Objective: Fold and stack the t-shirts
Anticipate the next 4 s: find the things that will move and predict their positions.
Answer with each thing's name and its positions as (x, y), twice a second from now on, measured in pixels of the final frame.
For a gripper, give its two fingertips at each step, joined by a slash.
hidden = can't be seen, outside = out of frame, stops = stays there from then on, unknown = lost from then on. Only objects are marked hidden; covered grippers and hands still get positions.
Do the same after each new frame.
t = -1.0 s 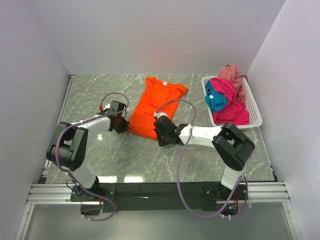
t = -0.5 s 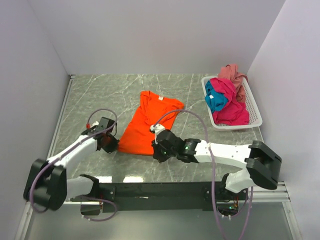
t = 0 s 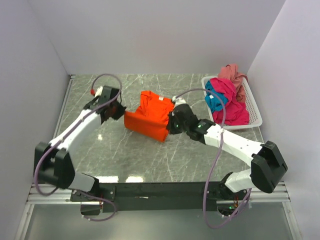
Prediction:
orange t-shirt: (151, 116) (155, 111) (156, 109) (156, 109) (156, 109) (142, 104) (100, 94) (94, 93) (94, 93)
robot's left gripper: (124, 113)/(124, 113) (139, 91)/(139, 91) (135, 93)/(148, 87) (132, 102)/(146, 99) (138, 106)/(143, 106) (125, 102)/(125, 102) (83, 93)/(83, 93) (68, 94)/(82, 88) (77, 89)/(92, 78)
robot's right gripper: (167, 128)/(167, 128) (177, 107)/(177, 107) (174, 105)/(186, 106) (171, 112)/(183, 111) (177, 114)/(190, 114) (184, 114)/(198, 114) (187, 113)/(201, 113) (187, 112)/(201, 113) (193, 113)/(208, 116)

